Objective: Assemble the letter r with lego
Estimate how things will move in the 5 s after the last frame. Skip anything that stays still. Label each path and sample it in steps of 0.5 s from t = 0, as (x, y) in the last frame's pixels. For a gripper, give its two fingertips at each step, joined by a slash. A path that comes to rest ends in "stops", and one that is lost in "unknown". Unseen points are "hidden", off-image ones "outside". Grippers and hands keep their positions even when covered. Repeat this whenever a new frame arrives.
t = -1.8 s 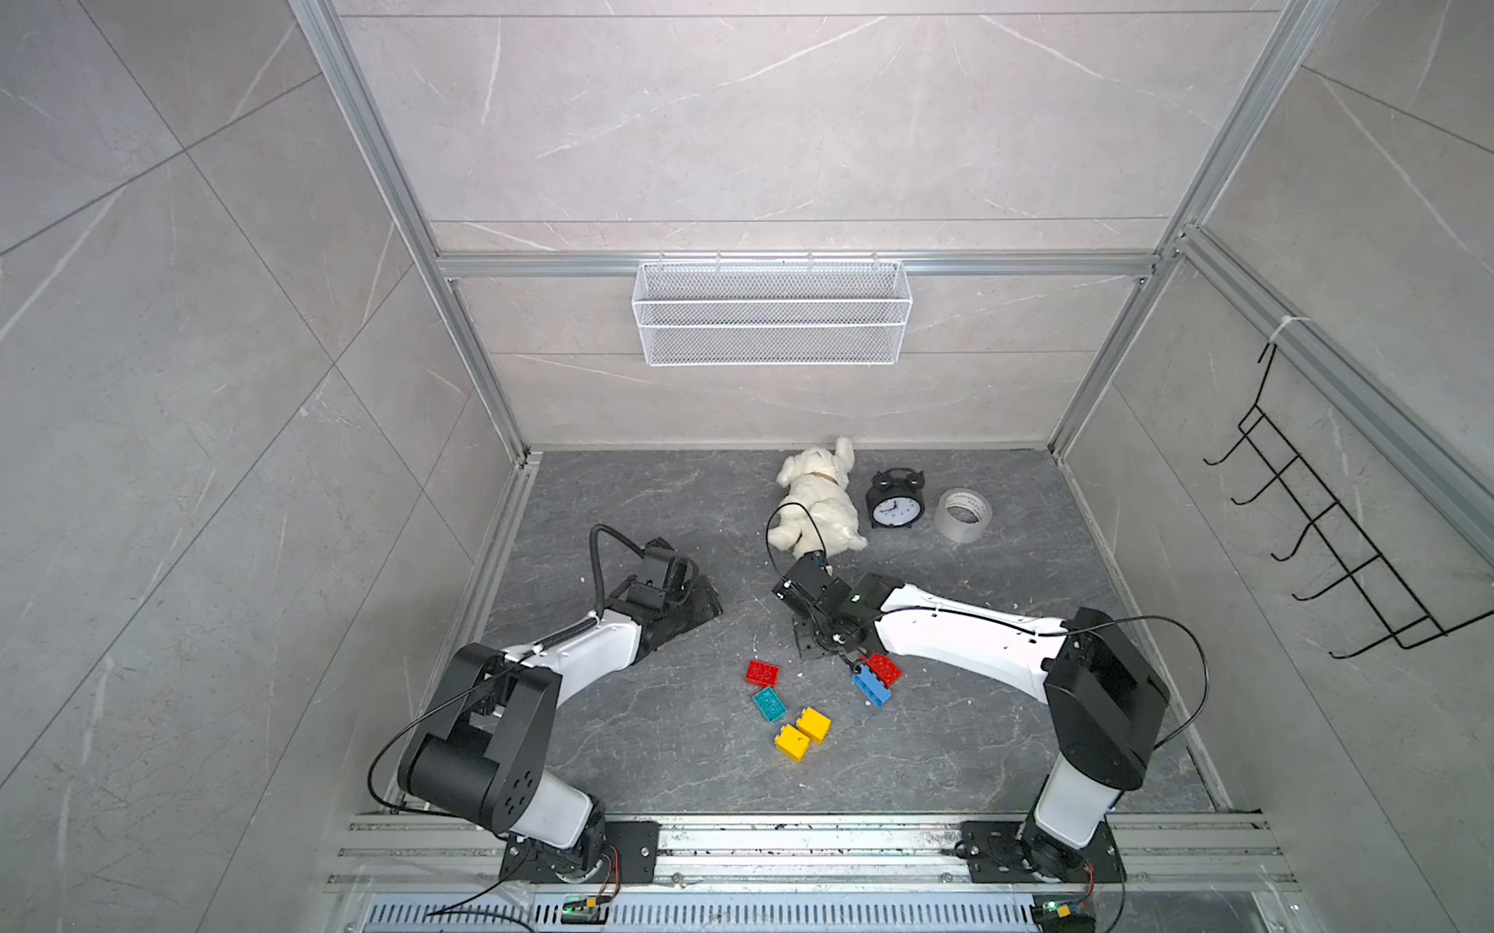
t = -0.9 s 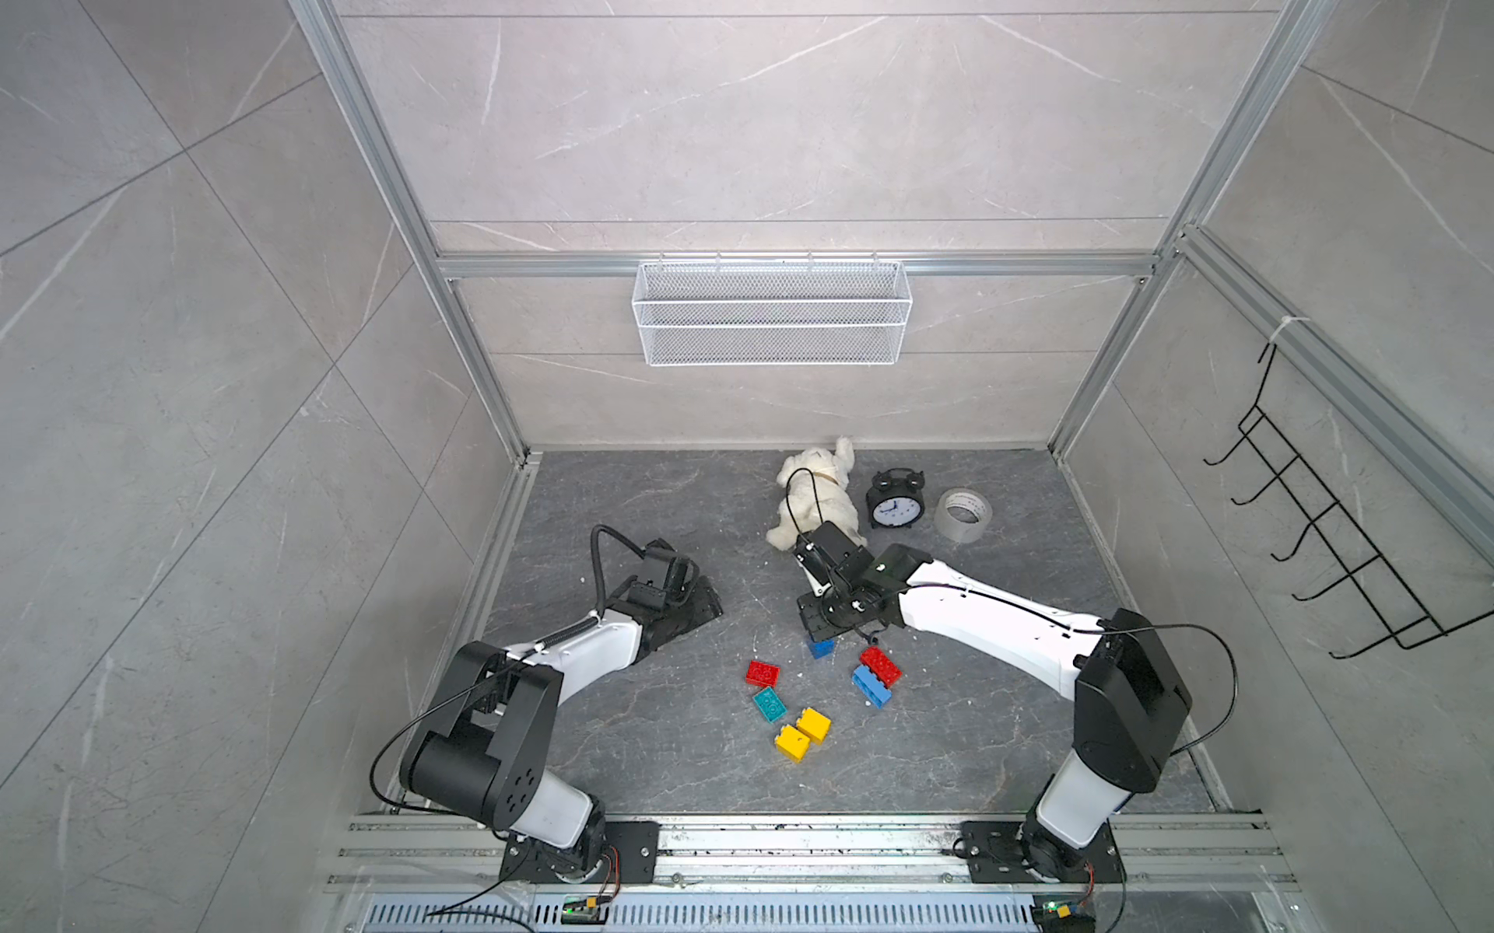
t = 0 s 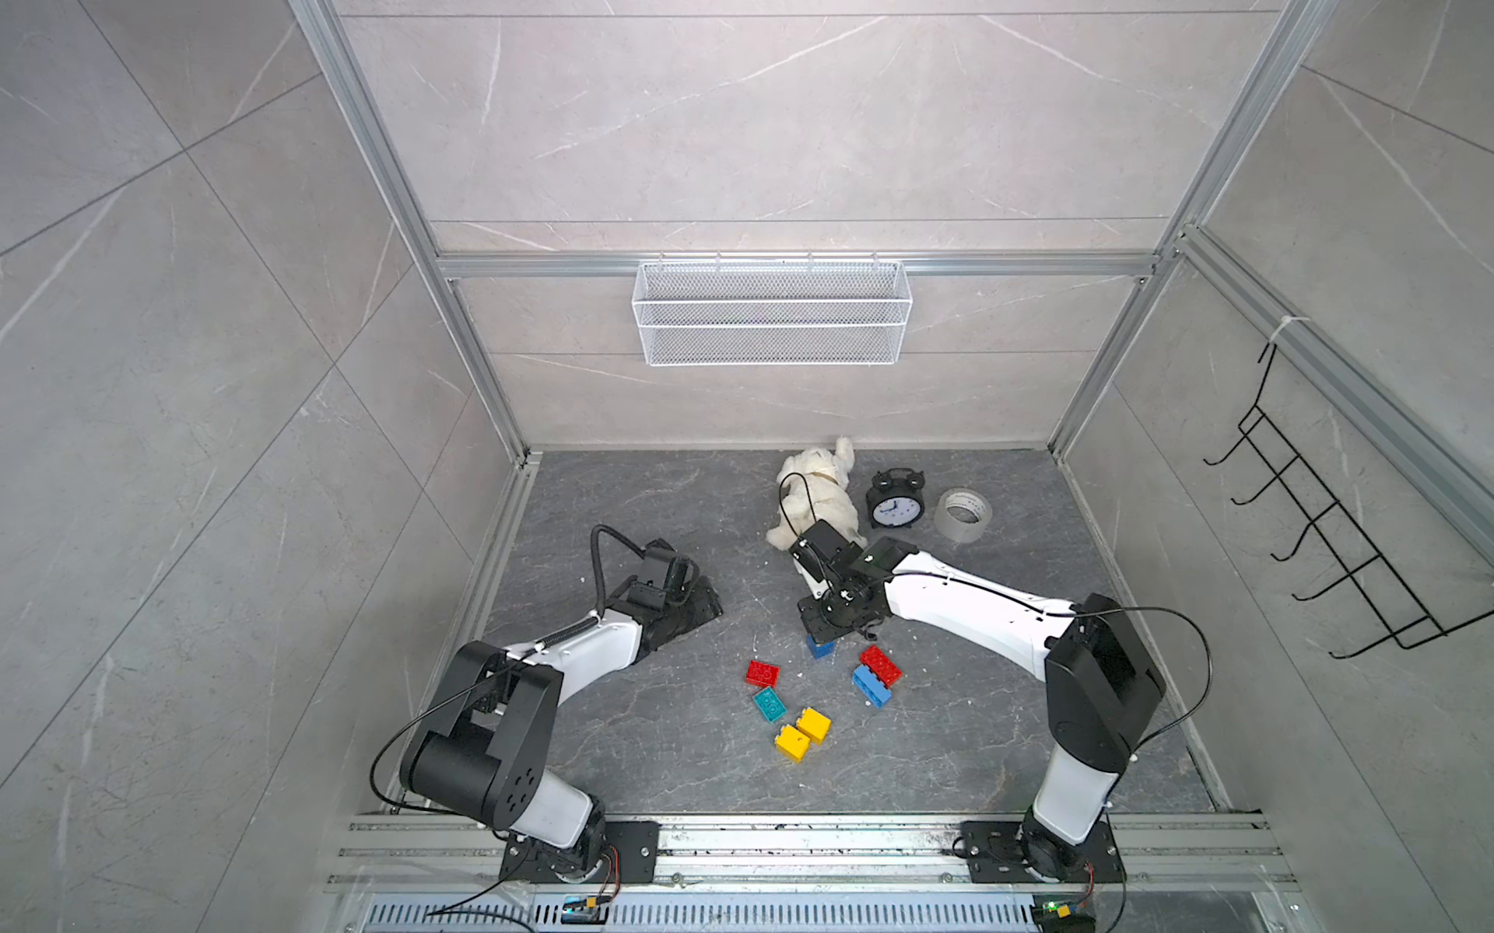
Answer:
small dark blue lego brick: (819, 644) (819, 644) (819, 644) (819, 644) (819, 644) (819, 644) hidden hidden hidden hidden (794, 620)
robot's right gripper: (813, 628)/(829, 621) (812, 627)/(828, 620) (812, 627)/(828, 620) (813, 628)/(829, 622) (813, 630)/(829, 623) (815, 634)/(831, 628) (813, 633)/(830, 627) (812, 635)/(829, 629) (780, 606)/(797, 599) (770, 618)/(800, 605) (767, 624)/(797, 606)

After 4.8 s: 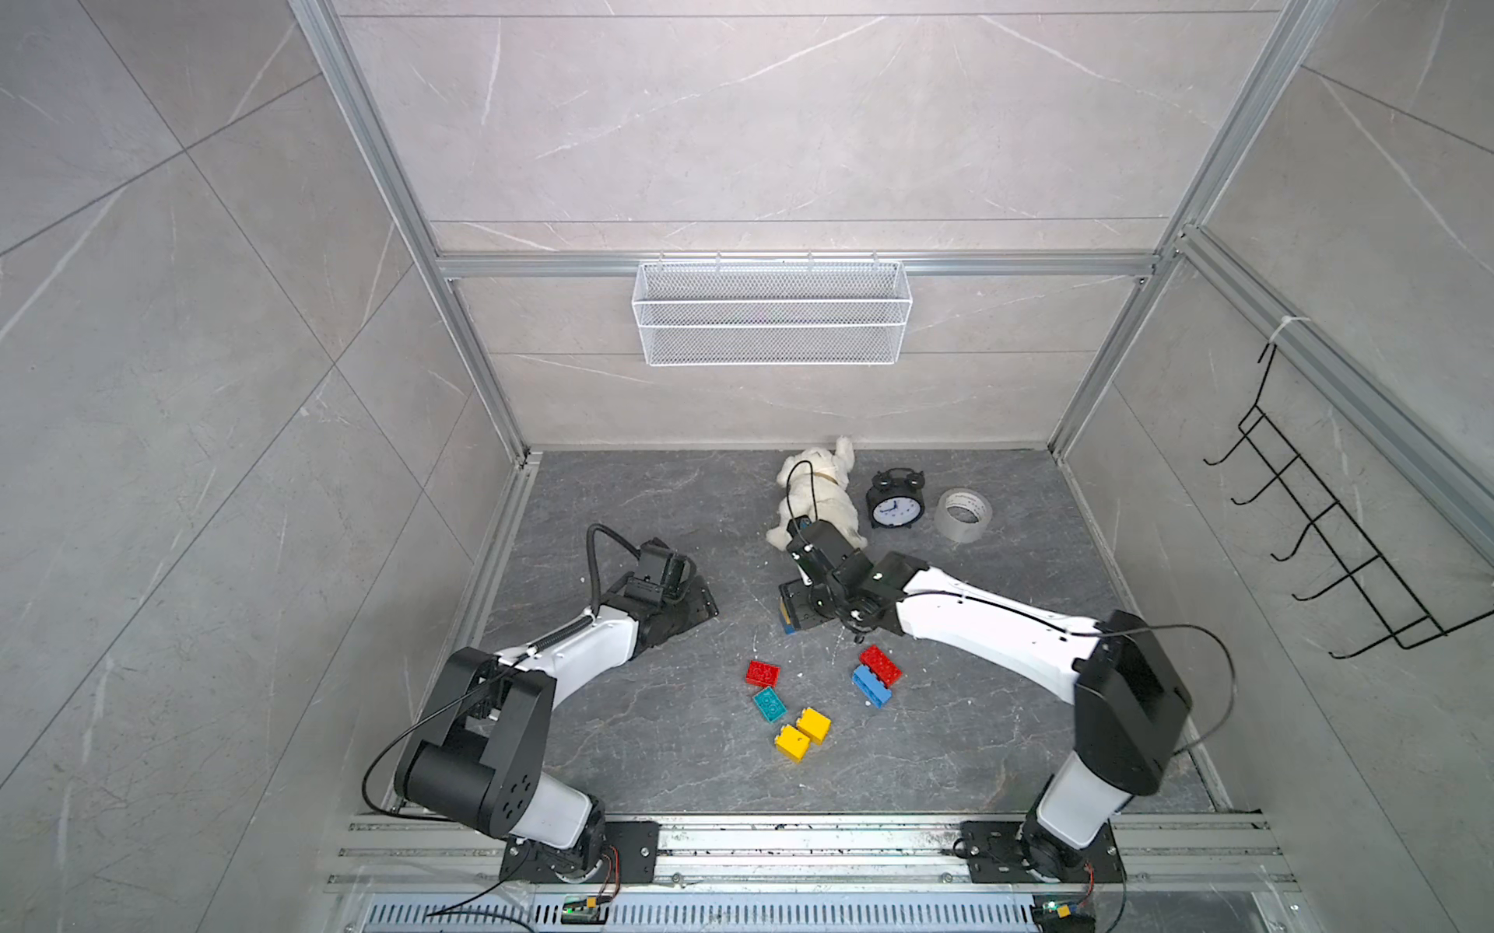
teal lego brick: (770, 704) hidden hidden hidden hidden (808, 611) stops
robot's left gripper: (677, 615)/(711, 597) (661, 603)/(695, 583) (657, 614)/(692, 594) (656, 618)/(691, 598) (658, 570)/(694, 567) (764, 586)/(791, 631) (793, 599)/(814, 654) (796, 599)/(815, 650) (798, 597)/(817, 641) (787, 591)/(810, 637) (791, 599)/(807, 633)
robot's right gripper: (785, 602)/(817, 588) (765, 717)/(790, 694) (765, 726)/(786, 706) (760, 711)/(775, 699) (785, 630)/(796, 622) (812, 626)/(814, 617) (812, 632)/(812, 624) (805, 629)/(805, 623) stops

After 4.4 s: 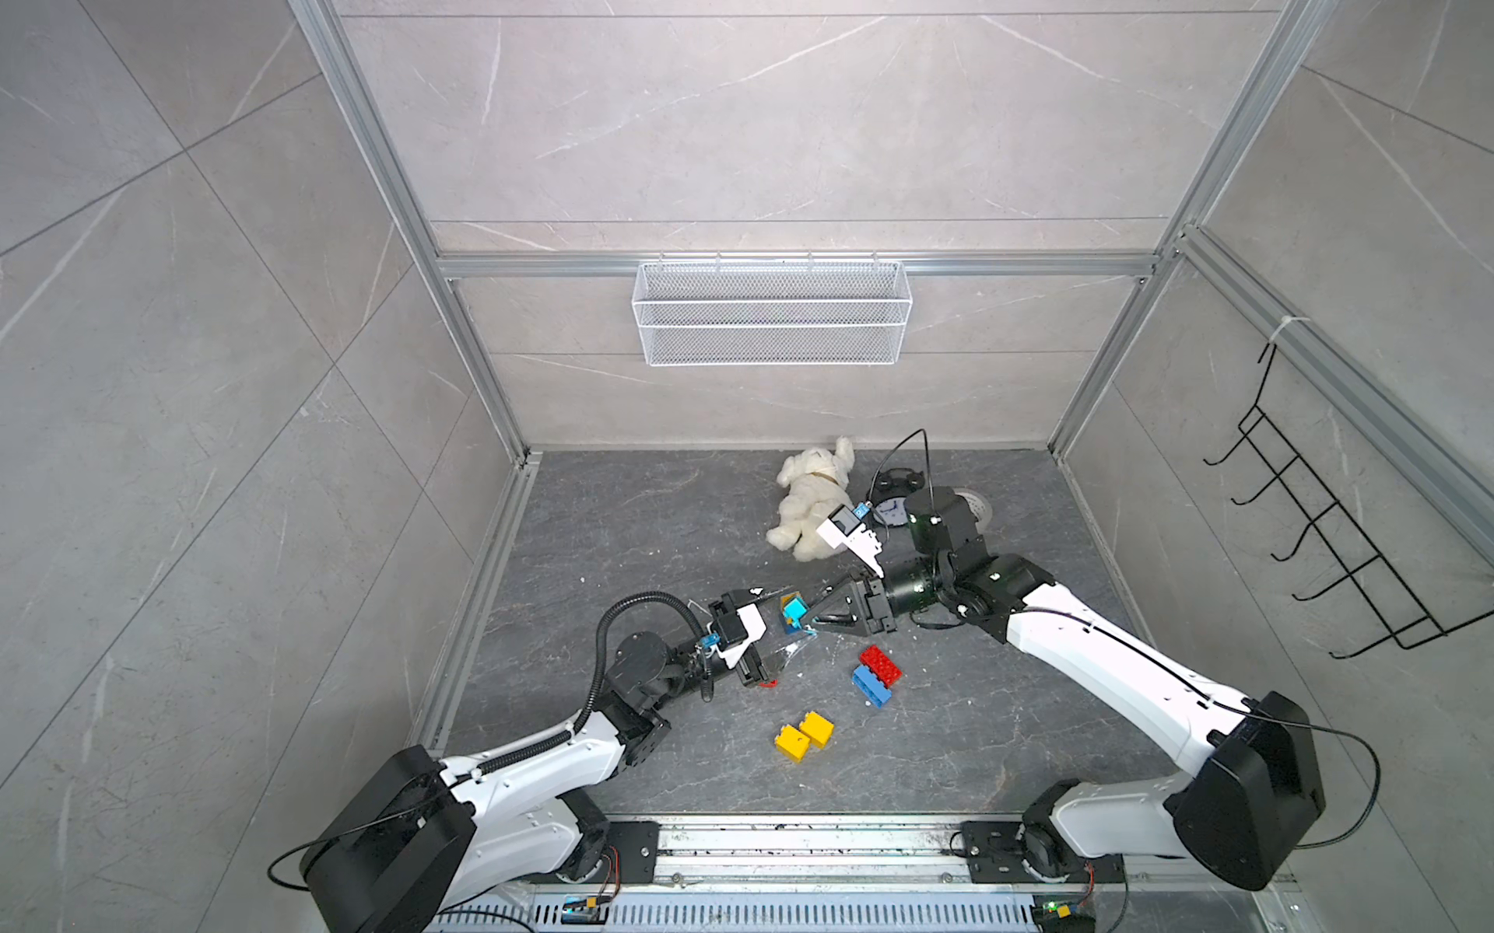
teal lego brick: (794, 611) (803, 614) (812, 617) (822, 620) (826, 608) (819, 591) (812, 576) (811, 581) stops
robot's left gripper: (787, 591)/(810, 636) (791, 598)/(808, 633) (794, 607)/(803, 626) (788, 604)/(802, 630) (770, 589)/(806, 647) (786, 584)/(823, 644) (789, 571)/(831, 625) (782, 563)/(824, 611) (798, 570)/(824, 601) stops
robot's right gripper: (801, 623)/(800, 617) (800, 620)/(800, 615) (797, 613)/(797, 607) (801, 617)/(803, 613) (808, 604)/(810, 603) (801, 581)/(800, 582) (798, 563)/(794, 565) (799, 567)/(795, 569) stops

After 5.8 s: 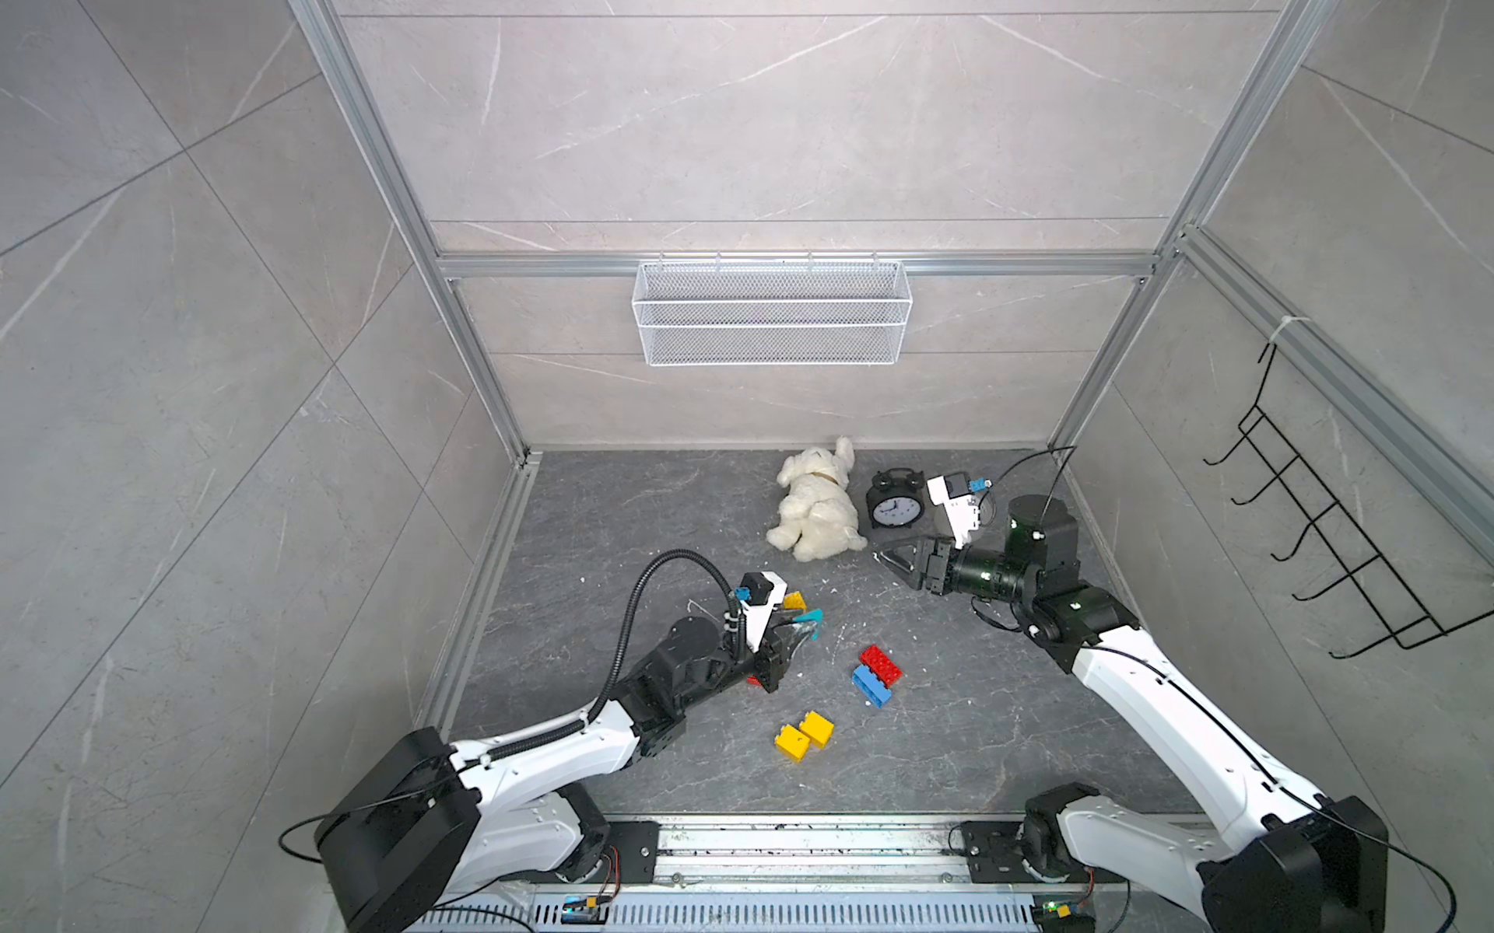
teal lego brick: (808, 618) (816, 665) (827, 684) stops
robot's left gripper: (803, 616)/(814, 627) (819, 663)/(828, 666) (825, 674)/(839, 675) (788, 664)/(834, 669) (735, 559)/(795, 588) (698, 548)/(762, 583) (714, 556)/(759, 583) (773, 578)/(806, 607) (761, 575)/(798, 601) (747, 577)/(784, 599) (742, 578)/(780, 599)
robot's right gripper: (872, 550)/(885, 548) (884, 575)/(901, 573) (884, 586)/(902, 583) (886, 596)/(904, 592) (914, 570)/(934, 549) (917, 531)/(917, 530) (938, 538)/(938, 538) (893, 629)/(904, 627) (876, 658)/(893, 652) (869, 664)/(893, 654) (864, 671)/(889, 659)

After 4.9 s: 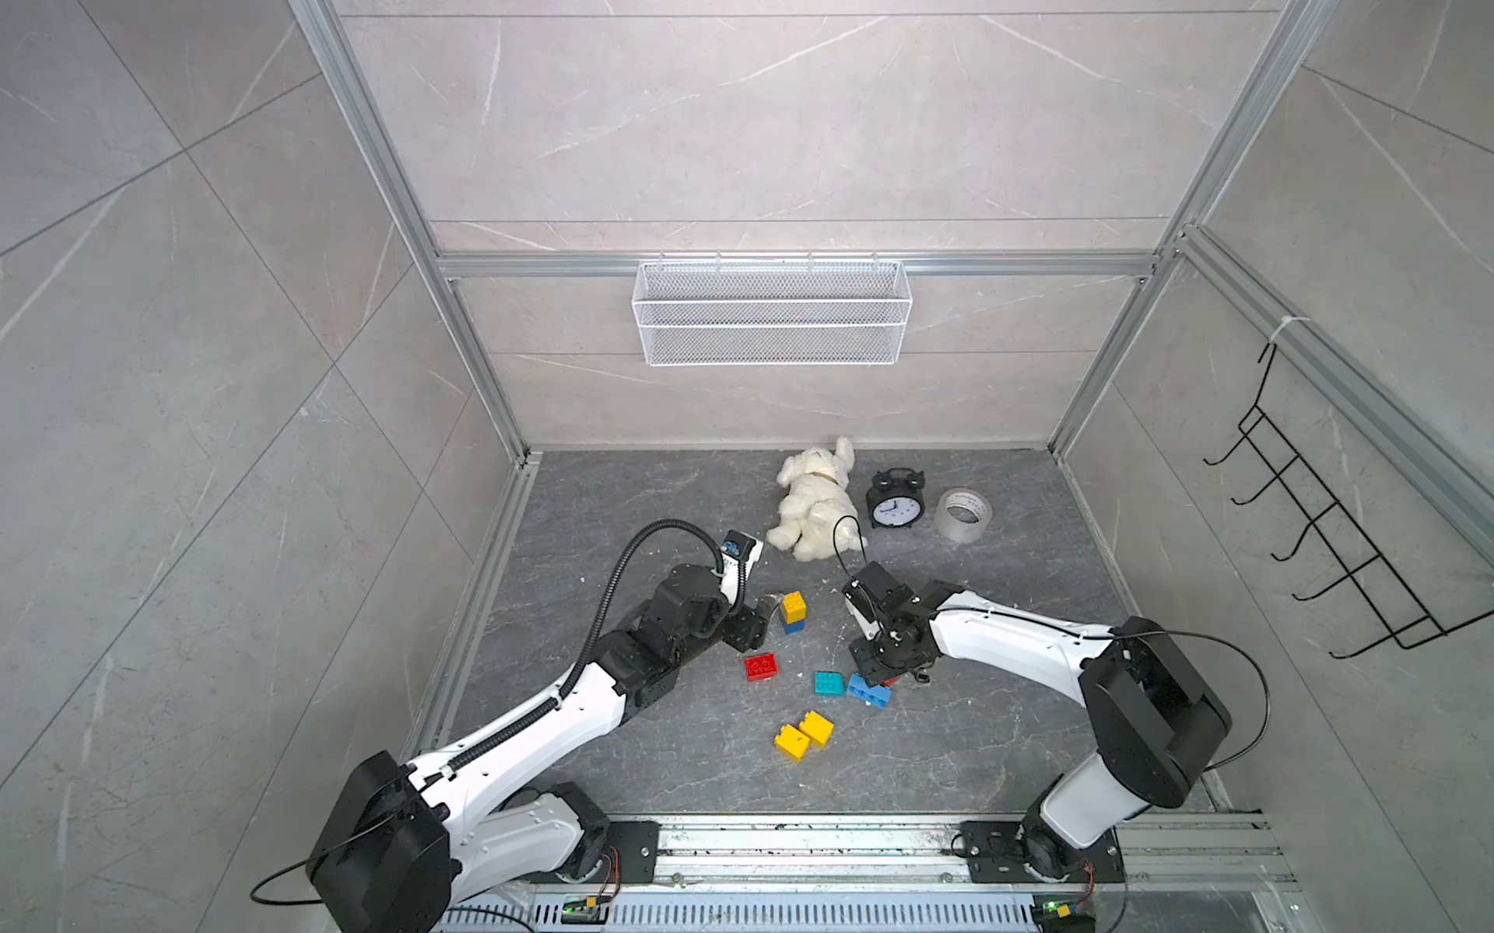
long red lego brick: (880, 669) hidden (824, 625) (797, 660) (797, 671) (806, 664) (810, 660) (808, 666) stops
robot's left gripper: (743, 577)/(781, 598) (737, 583)/(774, 604) (709, 578)/(749, 598) (695, 586)/(736, 604) (672, 580)/(717, 596) (666, 582)/(711, 594) (664, 584)/(709, 596) stops
robot's right gripper: (862, 671)/(888, 659) (876, 670)/(890, 663) (821, 633)/(831, 619) (799, 678)/(802, 661) (811, 689)/(814, 672) (822, 680)/(823, 663) (821, 673)/(821, 656) (822, 679)/(821, 662) stops

